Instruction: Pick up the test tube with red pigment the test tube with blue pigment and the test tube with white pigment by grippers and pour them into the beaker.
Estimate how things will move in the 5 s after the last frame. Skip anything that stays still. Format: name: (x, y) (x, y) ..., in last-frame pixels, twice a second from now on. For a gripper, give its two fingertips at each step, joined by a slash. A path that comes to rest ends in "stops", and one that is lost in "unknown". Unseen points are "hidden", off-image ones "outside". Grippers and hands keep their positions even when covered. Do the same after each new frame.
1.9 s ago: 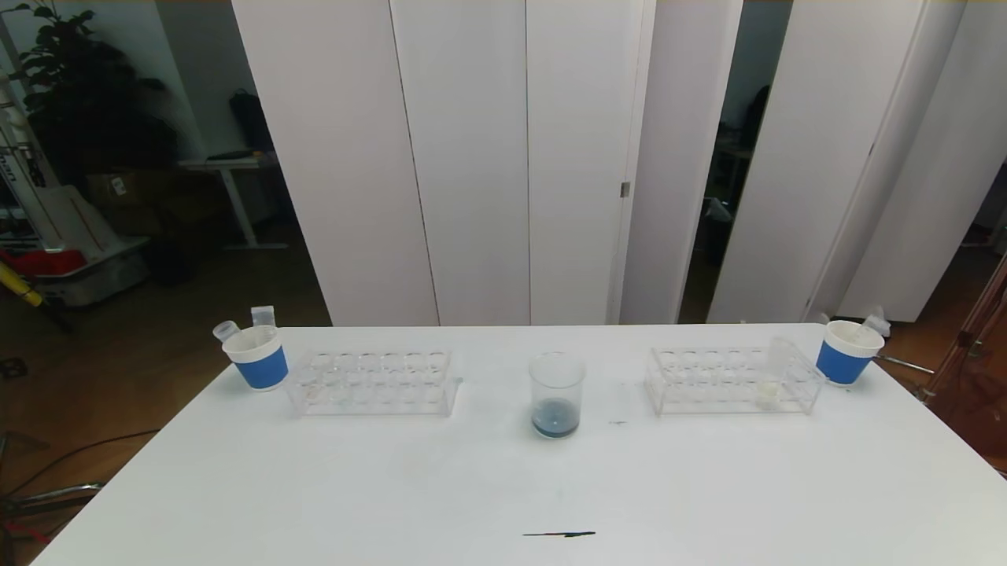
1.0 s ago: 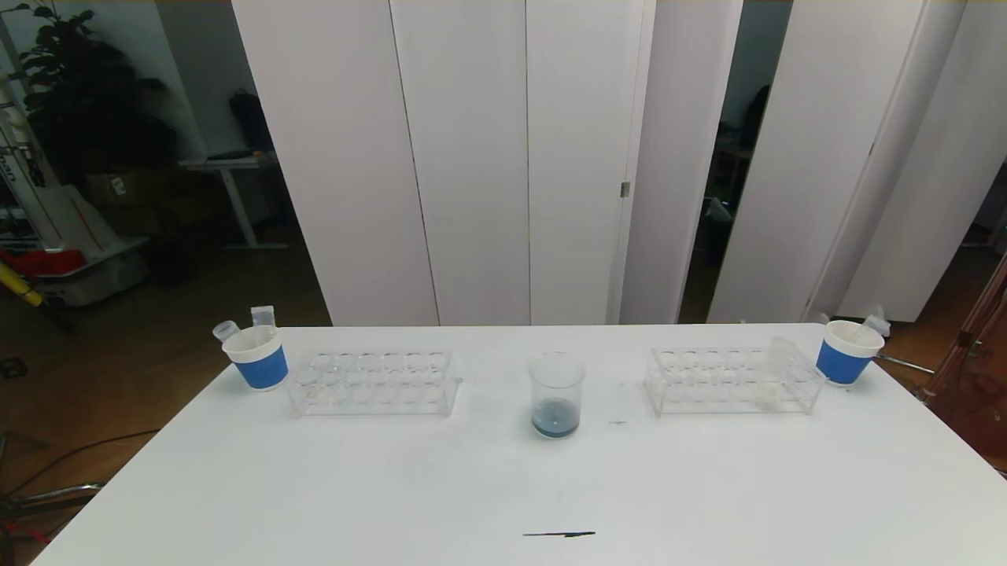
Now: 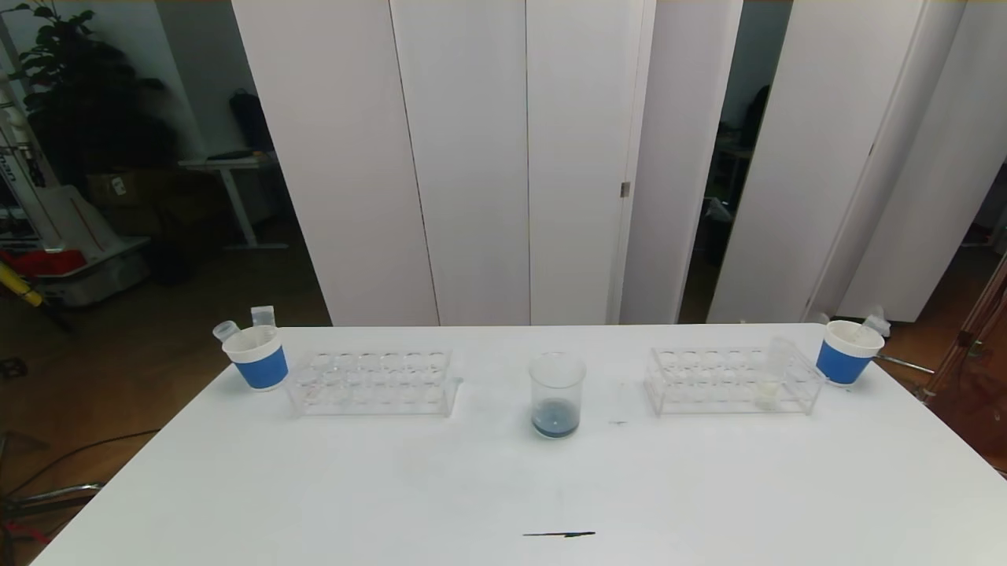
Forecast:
black robot gripper: outside outside outside outside outside (787, 359)/(860, 358) (762, 355)/(832, 357) (748, 354)/(817, 355) (736, 355)/(806, 354) (743, 355)/(798, 354) (750, 354)/(791, 355)

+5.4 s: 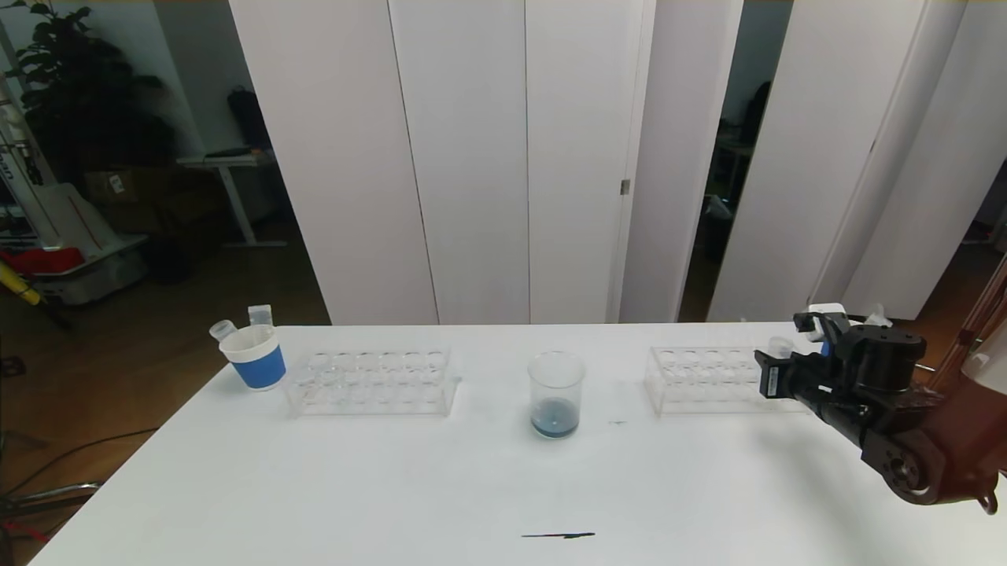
test tube with white pigment: (773, 373) (775, 364) (794, 308) (797, 206) (726, 184) (677, 214) (642, 256) (617, 294) (612, 303) (602, 302) (596, 289)
black robot gripper: (755, 354)/(785, 355) (758, 345)/(790, 347) (776, 290)/(808, 291) (776, 186)/(809, 186) (706, 167)/(736, 167) (653, 199)/(682, 195) (612, 241)/(641, 231) (582, 281)/(610, 265) (576, 296)/(596, 276) (564, 304)/(576, 278) (559, 294)/(567, 268)

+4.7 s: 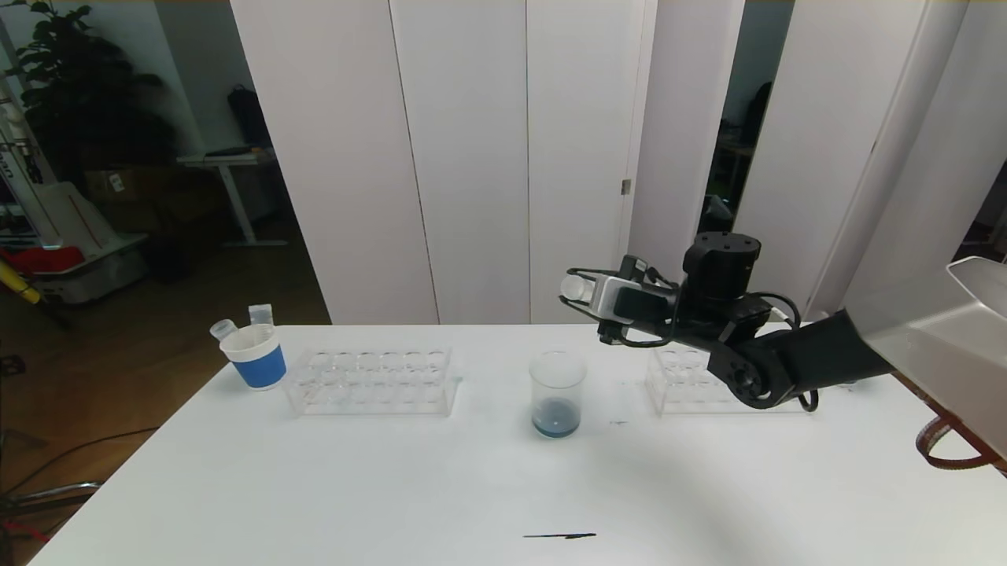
test tube with white pigment: (596, 292) (596, 287) (588, 292) (584, 292) (580, 292) (574, 295) (574, 292) (572, 286) (568, 281) (562, 274) (596, 234)
black robot gripper: (559, 297)/(568, 270) (560, 293)/(566, 266) (560, 303)/(563, 278) (562, 306)/(562, 281) (563, 308)/(560, 283) (562, 311)/(555, 286) (562, 310)/(554, 283) (562, 307)/(552, 280) (562, 305)/(548, 278) (556, 297)/(542, 269) (582, 247)/(588, 225)

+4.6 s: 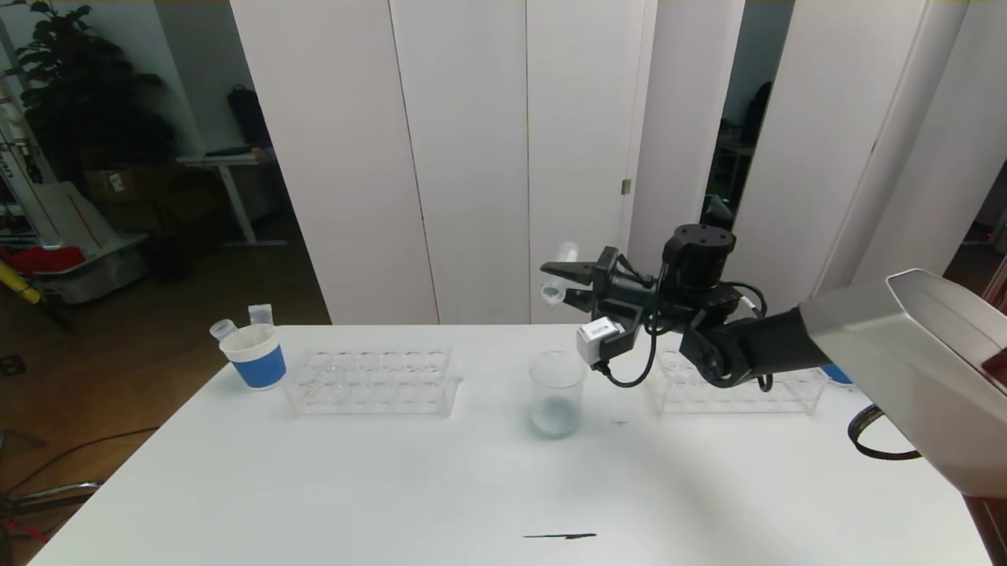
test tube with white pigment: (560, 272) (605, 224) (646, 194) (676, 265) (765, 252) (884, 229) (901, 253) (875, 307) (872, 321) (870, 326) (862, 332)
black robot gripper: (555, 296)/(541, 267) (589, 235)/(600, 215) (622, 192)/(655, 182) (659, 251)/(691, 251) (746, 238)/(779, 240) (860, 217)/(893, 218) (876, 243)/(909, 243) (850, 296)/(881, 296) (847, 310)/(877, 310) (844, 313)/(876, 313) (834, 317)/(871, 316)

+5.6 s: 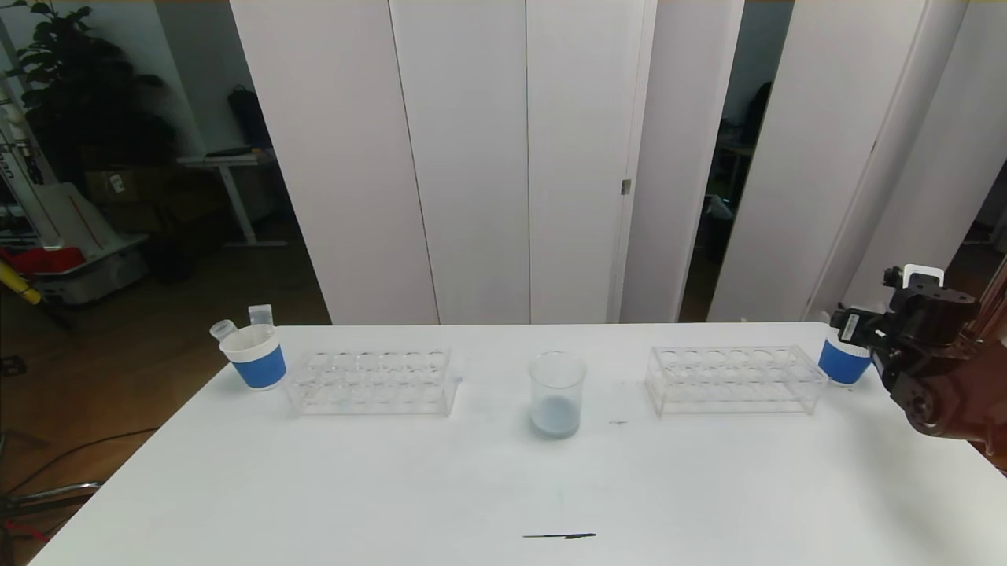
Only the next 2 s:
black robot gripper: (829, 314)/(883, 313) (885, 258)/(945, 261) (949, 189)/(1005, 193) outside outside

